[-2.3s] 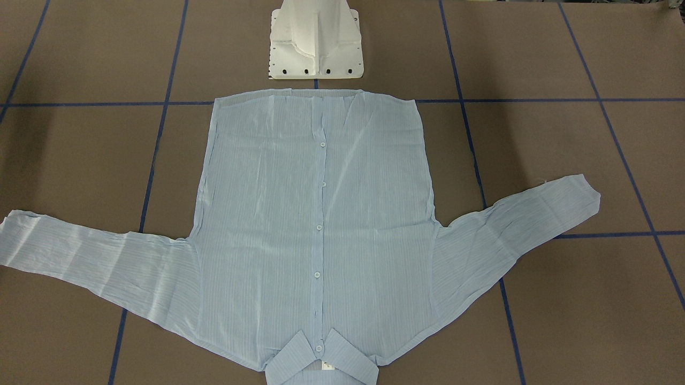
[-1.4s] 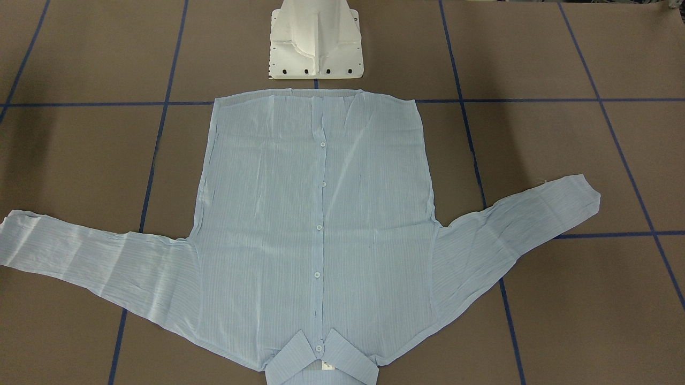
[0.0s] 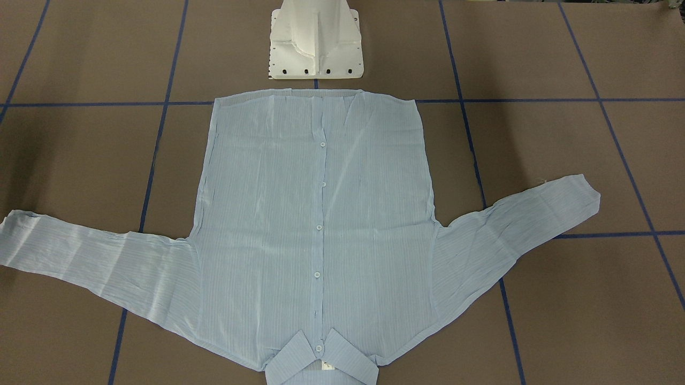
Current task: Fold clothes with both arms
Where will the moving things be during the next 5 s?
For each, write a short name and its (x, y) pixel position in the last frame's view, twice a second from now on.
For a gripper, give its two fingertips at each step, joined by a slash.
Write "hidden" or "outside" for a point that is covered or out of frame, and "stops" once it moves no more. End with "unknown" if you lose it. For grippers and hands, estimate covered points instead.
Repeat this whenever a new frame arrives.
light blue button-up shirt: (308, 235) (308, 235) (308, 235) (308, 235) (308, 235) (309, 235) (309, 235) (315, 235) (328, 234) (332, 233) (336, 232)
robot's right gripper: outside (8, 243)/outside (9, 248)/outside (7, 251)/outside (4, 251)/outside outside (1, 255)/(0, 255) (59, 254)/(59, 254) (168, 257)/(167, 257) (279, 263)/(278, 263) (329, 251)/(328, 251)

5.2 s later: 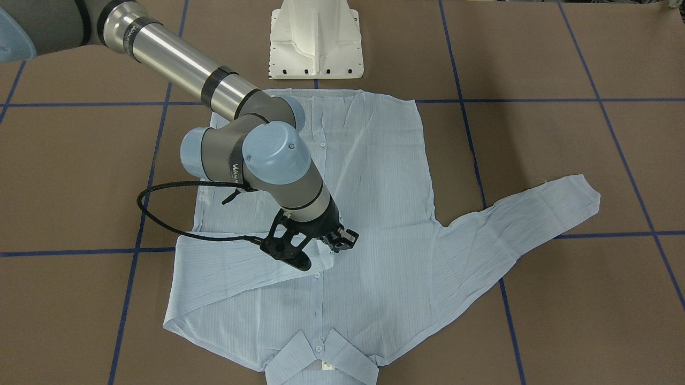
robot's left gripper: outside outside outside (675, 162)/(638, 151) (622, 181)/(589, 172) (613, 194)/(582, 188) (606, 201)/(579, 196) (600, 201)/(581, 198) (598, 200)/(584, 197) (582, 205)/(582, 204) (494, 216)/(493, 216)
robot's right gripper: (337, 248)/(337, 248) (349, 247)/(347, 245) (365, 246)/(360, 243) (374, 242)/(352, 231) (337, 233)/(306, 216) (294, 226)/(265, 210) (291, 226)/(261, 209) (291, 225)/(262, 209) (292, 225)/(262, 209) (289, 225)/(260, 208) (250, 230)/(223, 212)

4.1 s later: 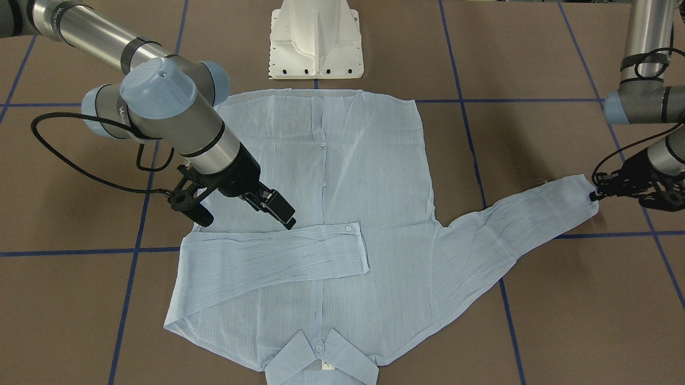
light blue button-up shirt: (338, 232) (334, 233) (330, 233) (321, 233) (312, 232) stops
robot's left gripper: (594, 199)/(587, 198) (571, 209)/(571, 209) (456, 215)/(456, 215) (316, 219)/(316, 219) (249, 206)/(249, 206) (248, 203)/(233, 204) (273, 178)/(234, 179) (331, 177)/(296, 174) (360, 195)/(325, 192) stops
robot's right gripper: (291, 225)/(262, 209) (284, 225)/(256, 208) (232, 231)/(206, 214) (178, 237)/(152, 221) (134, 236)/(108, 220) (129, 235)/(103, 220) (183, 206)/(158, 191) (235, 136)/(211, 122) (236, 112)/(214, 98) (232, 110)/(213, 97) (224, 110)/(213, 102)

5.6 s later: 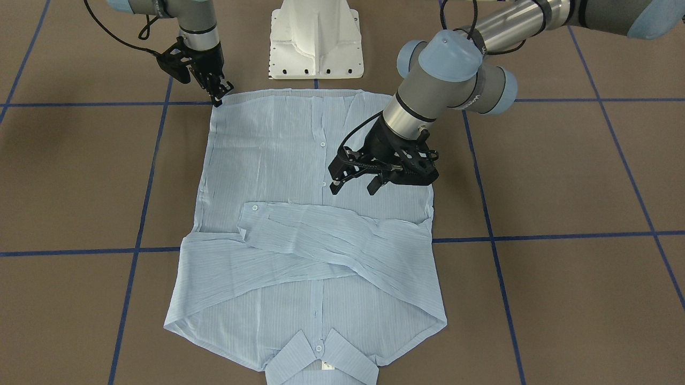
light blue button-up shirt: (312, 232) (312, 232) (312, 232) (312, 232) (312, 232) (312, 232) (312, 228) (310, 219) (308, 211) (307, 211) (308, 221)
robot's left gripper: (368, 193)/(333, 191) (390, 146)/(360, 146) (411, 121)/(384, 124) (421, 110)/(396, 115) (419, 105)/(399, 109) (416, 106)/(406, 108) (416, 106)/(407, 108) (411, 99)/(410, 99) (399, 63)/(399, 63) (405, 51)/(404, 51) (424, 113)/(424, 113)
robot's right gripper: (218, 106)/(218, 106) (219, 105)/(219, 104) (219, 104)/(219, 104) (219, 104)/(218, 104) (219, 104)/(219, 104) (219, 104)/(219, 104) (219, 105)/(219, 105) (216, 103)/(216, 103) (198, 79)/(198, 79) (196, 77)/(196, 77) (187, 124)/(187, 124)

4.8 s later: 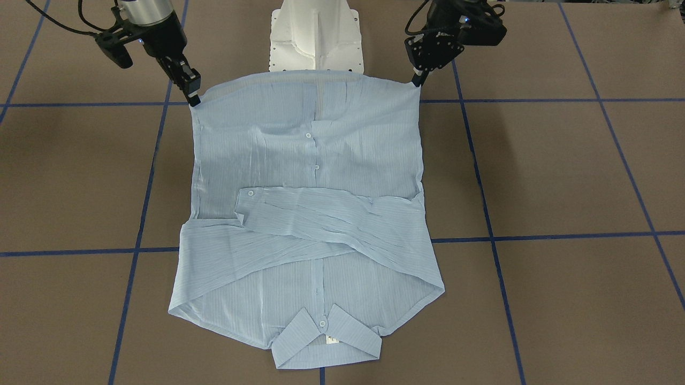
light blue button-up shirt: (307, 214) (308, 233) (310, 252) (310, 261) stops
robot's left gripper: (416, 87)/(416, 87) (436, 156)/(436, 156) (447, 233)/(447, 233) (449, 274)/(449, 274) (448, 285)/(448, 285) (453, 285)/(442, 288) stops
robot's right gripper: (196, 105)/(196, 105) (182, 161)/(182, 161) (181, 235)/(180, 235) (176, 287)/(176, 287) (177, 297)/(176, 297) (189, 304)/(174, 288) (192, 258)/(167, 236) (203, 224)/(183, 204) (205, 218)/(185, 199) (205, 215)/(187, 195) (206, 209)/(192, 192)

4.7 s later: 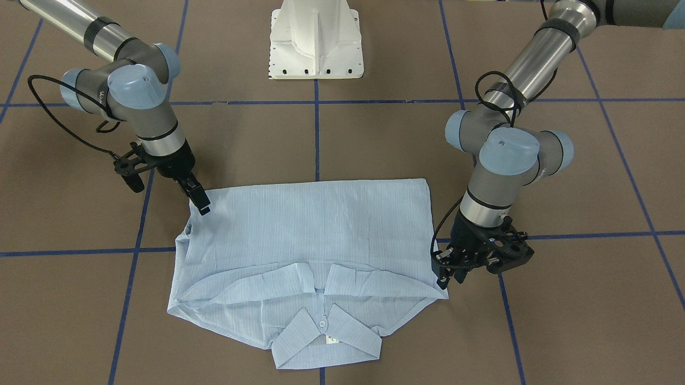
light blue button-up shirt: (309, 263) (309, 263) (307, 259) (289, 221) (271, 183) (264, 168) stops
robot's left gripper: (457, 281)/(440, 287) (456, 281)/(440, 287) (456, 281)/(440, 287) (453, 280)/(436, 285) (439, 257)/(423, 261) (405, 189)/(383, 190) (386, 158)/(358, 162) (380, 153)/(353, 158) (379, 156)/(353, 160) (384, 164)/(361, 171) (380, 165)/(365, 169)
robot's right gripper: (205, 213)/(188, 192) (204, 205)/(195, 194) (195, 184)/(195, 184) (182, 138)/(182, 138) (213, 58)/(212, 57) (224, 48)/(208, 35) (205, 110)/(185, 92) (185, 135)/(165, 119) (185, 143)/(165, 126) stops

